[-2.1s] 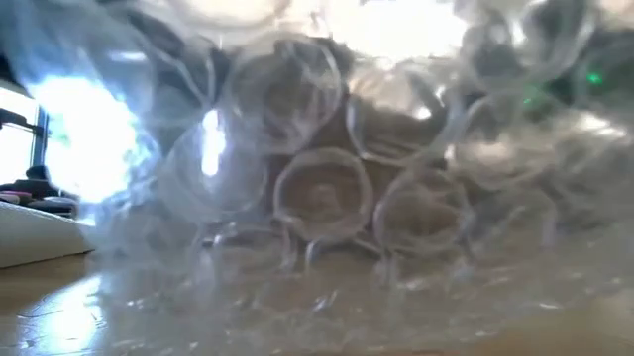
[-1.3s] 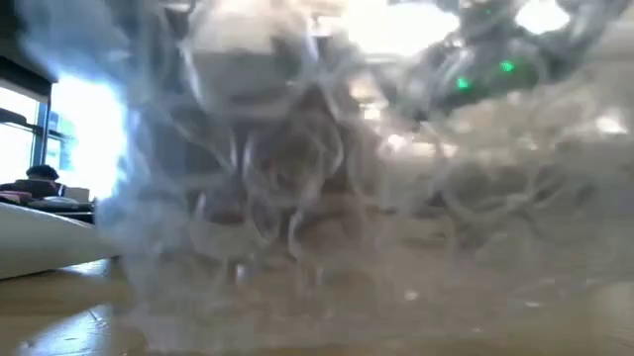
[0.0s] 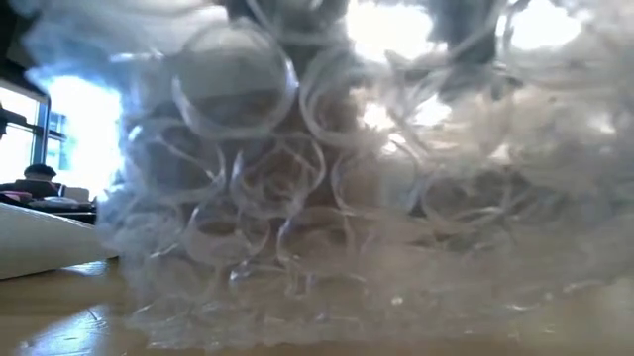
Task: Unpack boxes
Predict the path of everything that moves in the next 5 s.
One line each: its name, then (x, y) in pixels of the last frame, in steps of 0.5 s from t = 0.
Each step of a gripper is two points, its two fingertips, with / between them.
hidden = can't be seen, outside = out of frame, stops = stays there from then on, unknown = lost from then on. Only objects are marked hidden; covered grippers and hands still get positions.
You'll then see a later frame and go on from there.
robot's left gripper: (360, 77)/(366, 68) (366, 77)/(373, 69) (381, 61)/(381, 60) (391, 30)/(389, 15) (346, 60)/(342, 47) (250, 72)/(237, 67) (254, 92)/(244, 93) stops
robot's right gripper: (439, 99)/(439, 105) (434, 91)/(434, 98) (441, 99)/(441, 104) (452, 97)/(452, 101) (447, 110)/(448, 114) (429, 131)/(429, 133) (423, 128)/(423, 131) (414, 139)/(415, 140) (422, 143)/(423, 144) (422, 138)/(423, 139) (417, 142)/(418, 143)

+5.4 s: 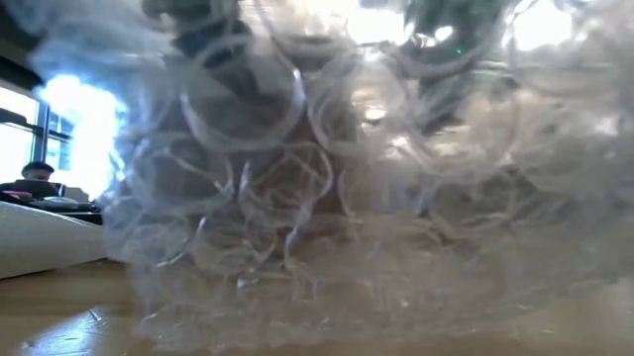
clear bubble wrap sheet: (353, 164) (352, 165) (352, 165) (351, 165) (343, 163) stops
brown cardboard box: (243, 170) (250, 169) (257, 169) stops
robot's left gripper: (254, 97)/(244, 97) (256, 101)/(252, 105) (252, 107)/(264, 113) (255, 97)/(272, 98) (292, 15)/outside (350, 66)/(351, 59) (358, 123)/(354, 119) (358, 125)/(354, 120) (352, 68)/(347, 62) (298, 55)/(286, 49) (290, 96)/(283, 98)
robot's right gripper: (419, 143)/(419, 144) (429, 142)/(427, 143) (435, 144)/(433, 145) (433, 149)/(432, 148) (439, 120)/(439, 119) (464, 136)/(461, 136) (463, 135)/(464, 137) (448, 135)/(448, 135) (451, 142)/(450, 143) (438, 136)/(437, 138) (435, 139)/(436, 141)

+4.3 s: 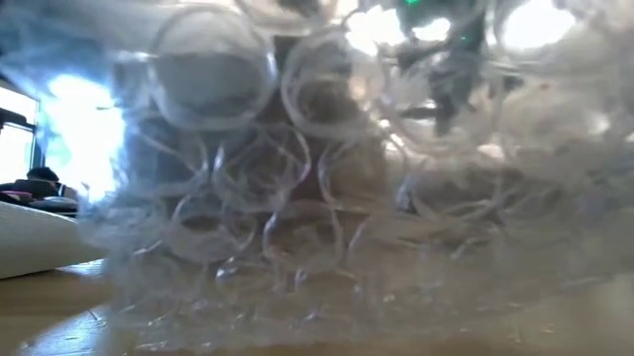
robot's left gripper: (326, 14)/(316, 2) (285, 95)/(276, 97) (290, 97)/(284, 100) (298, 96)/(294, 98) (306, 107)/(310, 113) (306, 106)/(314, 111) (309, 99)/(319, 102) (316, 85)/(327, 87) (319, 100)/(329, 108) (322, 97)/(334, 105) (323, 97)/(332, 107)

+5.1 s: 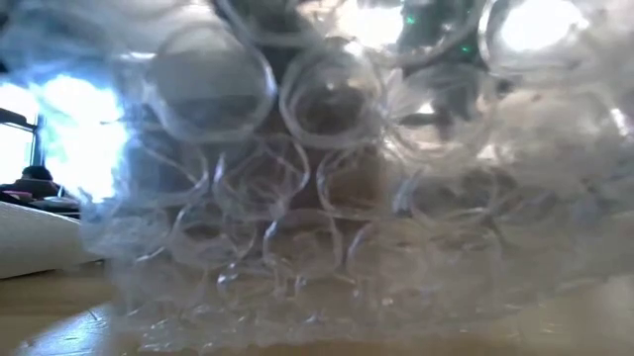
clear bubble wrap sheet: (342, 164) (342, 164) (342, 164) (342, 164) (342, 164) (342, 164) (342, 164) (342, 164) (342, 166) (342, 143) (337, 156)
brown cardboard box: (260, 168) (260, 168) (260, 168) (260, 168) (260, 168) (260, 168) (261, 168) (263, 168) (266, 166) (292, 161) (296, 161)
robot's left gripper: (323, 97)/(332, 107) (322, 97)/(332, 106) (323, 99)/(332, 108) (322, 98)/(331, 108) (327, 98)/(340, 105) (323, 109)/(336, 121) (324, 98)/(336, 109) (325, 98)/(336, 108) (326, 96)/(338, 106) (323, 5)/outside (276, 31)/(290, 30)
robot's right gripper: (444, 140)/(442, 143) (446, 139)/(444, 143) (444, 139)/(442, 143) (448, 139)/(444, 142) (457, 138)/(453, 141) (461, 128)/(456, 133) (443, 143)/(441, 144) (441, 144)/(439, 144) (445, 138)/(442, 137) (514, 139)/(511, 143) (631, 215)/(625, 218)

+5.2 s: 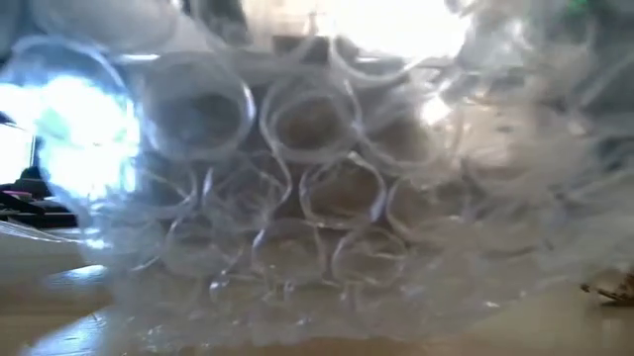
clear bubble wrap sheet: (335, 161) (295, 146) (287, 139) (280, 131) (265, 127) (235, 124) (209, 131) (198, 133) (198, 134) (173, 136) (152, 128)
brown cardboard box: (297, 161) (297, 161) (297, 161) (296, 160) (298, 161) (300, 161) (301, 156) (305, 140) (302, 133) (295, 161) (292, 160)
robot's left gripper: (238, 38)/(252, 37) (287, 81)/(302, 68) (271, 128)/(286, 115) (266, 122)/(281, 111) (270, 112)/(287, 99) outside (208, 100)/(221, 82) (227, 149)/(244, 146) (213, 52)/(221, 31) outside (352, 61)/(349, 37)
robot's right gripper: (632, 196)/(622, 202) (391, 19)/(390, 30) (351, 123)/(356, 112) (368, 91)/(375, 86) (391, 101)/(398, 102) outside (327, 140)/(328, 146) (304, 73)/(302, 89) (317, 106)/(315, 115) (343, 52)/(336, 59) (423, 93)/(410, 103)

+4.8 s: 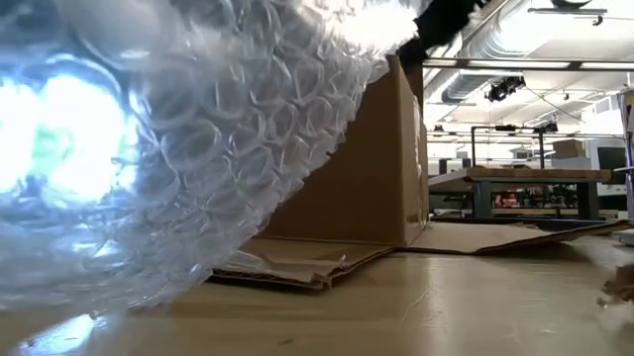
brown cardboard box: (295, 161) (287, 158) (285, 160) (278, 159) (276, 157) (276, 156) (283, 159) (296, 160) (309, 161) (320, 161) (330, 161)
robot's left gripper: (317, 47)/(317, 28) (373, 105)/(370, 80) (377, 105)/(368, 69) (375, 82)/(374, 80) outside outside outside outside (232, 20)/(237, 17) (218, 125)/(220, 124) (244, 116)/(244, 116)
robot's right gripper: (410, 53)/(394, 68) (415, 121)/(403, 125) (408, 132)/(397, 135) (402, 136)/(391, 140) (394, 144)/(386, 146) (390, 145)/(386, 145) (396, 149)/(392, 147) (409, 119)/(403, 116) (379, 58)/(375, 61) (325, 130)/(330, 132) (289, 86)/(297, 91)

